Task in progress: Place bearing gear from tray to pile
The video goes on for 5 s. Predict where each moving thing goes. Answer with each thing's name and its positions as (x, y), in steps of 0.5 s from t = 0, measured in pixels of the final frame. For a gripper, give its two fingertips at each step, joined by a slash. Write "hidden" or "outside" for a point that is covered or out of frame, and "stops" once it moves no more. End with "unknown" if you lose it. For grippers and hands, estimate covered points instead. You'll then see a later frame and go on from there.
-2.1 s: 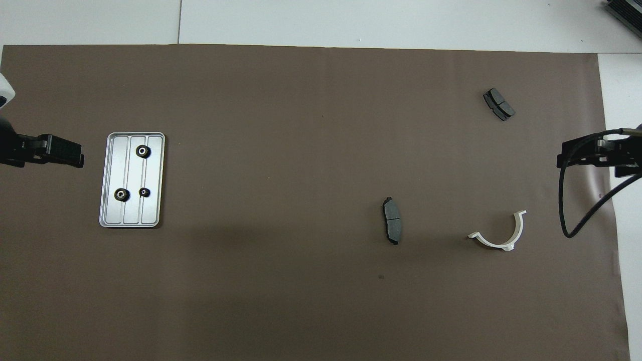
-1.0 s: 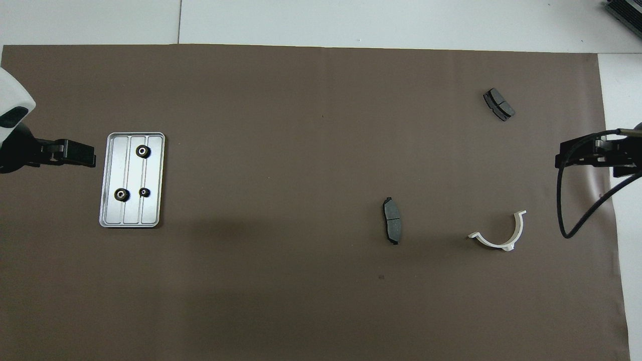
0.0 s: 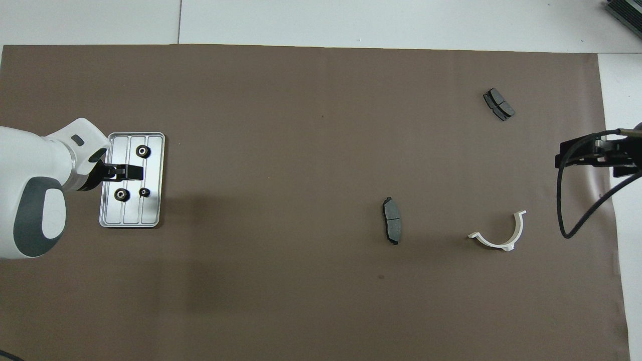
small black bearing gear: (144, 192) (144, 192) (144, 192) (144, 192) (144, 192) (145, 188) (157, 177) (220, 183) hidden hidden (304, 175)
robot's left gripper: (136, 173)/(96, 174) (151, 177)/(116, 178) (151, 181)/(124, 182) (151, 186)/(129, 187) (152, 187)/(130, 187) (146, 186)/(137, 186) (155, 169)/(145, 169) (235, 179)/(226, 179) (298, 174)/(289, 174) (313, 166)/(290, 167) (258, 140)/(220, 144)
robot's right gripper: (616, 169)/(561, 161) (616, 169)/(561, 161) (616, 169)/(561, 161) (616, 169)/(561, 161) (616, 169)/(561, 161) (616, 169)/(561, 161) (616, 169)/(561, 161) (616, 169)/(561, 161) (612, 163)/(557, 160) (593, 155)/(540, 155) (479, 130)/(437, 132)

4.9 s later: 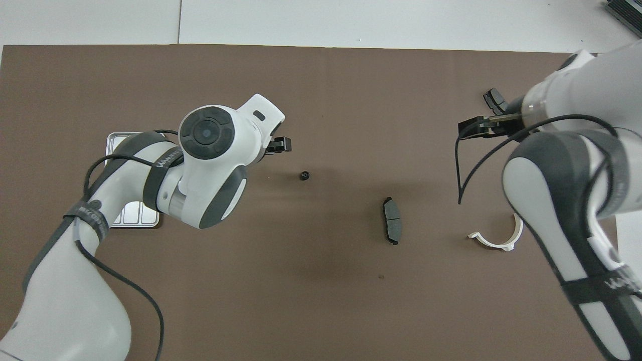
large black bearing gear: hidden (143, 151) (143, 151) (143, 151) (143, 151) (139, 149) (136, 142) (157, 129) (184, 120) hidden hidden
robot's left gripper: (278, 146)/(240, 150) (185, 131)/(146, 131) (153, 134)/(116, 134) (154, 144)/(120, 145) (152, 145)/(129, 146) (146, 144)/(134, 145) (130, 134)/(117, 135) (164, 122)/(150, 122) (216, 109)/(203, 109) (273, 109)/(260, 109) (292, 109)/(279, 110)
robot's right gripper: (511, 132)/(467, 134) (372, 154)/(335, 155) (325, 155)/(290, 155) (321, 167)/(291, 168) (317, 176)/(296, 177) (315, 176)/(298, 178) (314, 177)/(297, 178) (310, 177)/(302, 178) (331, 157)/(322, 157) (435, 116)/(426, 117) (462, 120)/(453, 122)

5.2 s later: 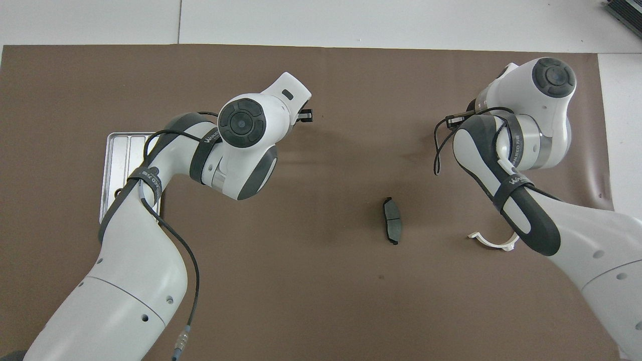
robot's left gripper: (295, 113)/(282, 114) (306, 125)/(293, 126) (296, 107)/(262, 113) (233, 116)/(196, 120) (156, 144)/(115, 143) (116, 158)/(76, 157) (123, 181)/(87, 182) (128, 188)/(101, 189) (130, 190)/(106, 191) stops
robot's right gripper: (463, 125)/(455, 126) (465, 123)/(448, 125) (463, 116)/(428, 119) (392, 122)/(357, 120) (338, 129)/(303, 129) (323, 136)/(289, 139) (317, 135)/(297, 137) (309, 131)/(290, 134) (307, 130)/(292, 132) (312, 129)/(300, 130) (379, 115)/(366, 118)

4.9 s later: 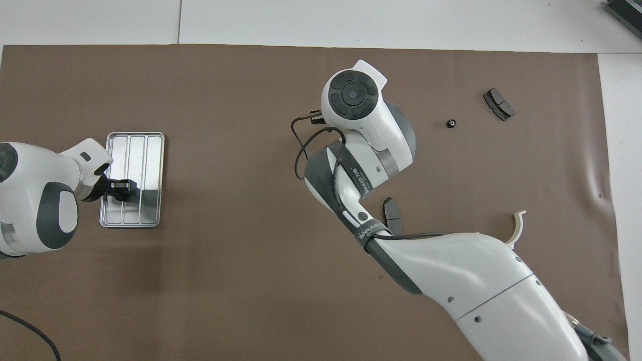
large black bearing gear: (121, 195) (121, 195) (119, 194) (134, 172) (226, 144) (265, 135) hidden (298, 131) (298, 131) (298, 131) hidden
robot's left gripper: (131, 189)/(110, 189) (128, 188)/(110, 189) (124, 188)/(111, 188) (152, 160)/(138, 160) (236, 135)/(223, 136) (279, 123)/(266, 123) (296, 121)/(283, 121) (305, 121)/(282, 122) (281, 108)/(245, 113) (205, 135)/(164, 133) (129, 139)/(80, 134)
robot's right gripper: (359, 114)/(346, 116) (461, 136)/(448, 141) (487, 158)/(475, 163) (490, 157)/(467, 167) (460, 141)/(422, 147) (438, 139)/(401, 143) (433, 129)/(395, 132) (421, 125)/(384, 126) (391, 129)/(355, 128) (338, 127)/(304, 128) (322, 136)/(289, 140)

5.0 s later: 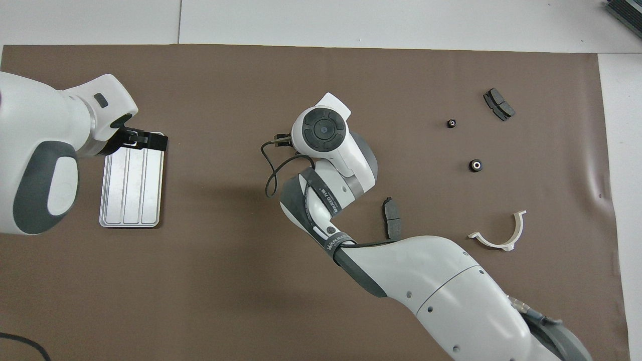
large black bearing gear: hidden hidden hidden hidden hidden hidden hidden (452, 165) (448, 176) stops
robot's left gripper: (123, 138)/(74, 133) (80, 145)/(24, 142) (68, 158)/(12, 157) (62, 158)/(6, 158) (65, 159)/(10, 158) (64, 160)/(10, 158) stops
robot's right gripper: (322, 135)/(289, 140) (316, 131)/(287, 137) (312, 131)/(293, 135) (311, 130)/(299, 132) (357, 109)/(344, 111) (432, 126)/(418, 130) (449, 146)/(436, 149) (461, 165)/(448, 168) (457, 175)/(445, 178) (465, 173)/(438, 179) (488, 153)/(449, 156)

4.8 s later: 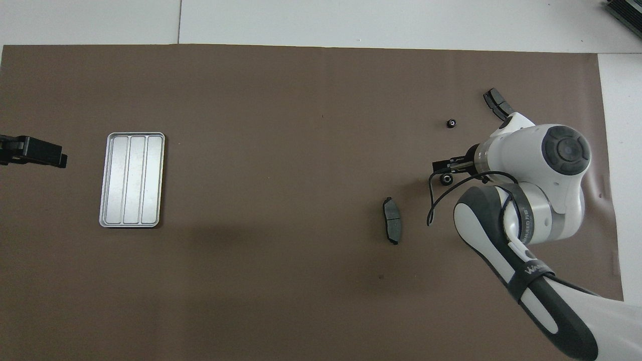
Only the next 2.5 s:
robot's right gripper: (475, 162)/(439, 167) (514, 147)/(470, 149) (596, 160)/(542, 155) (604, 166)/(549, 162) (605, 169)/(550, 165) (606, 173)/(551, 168)

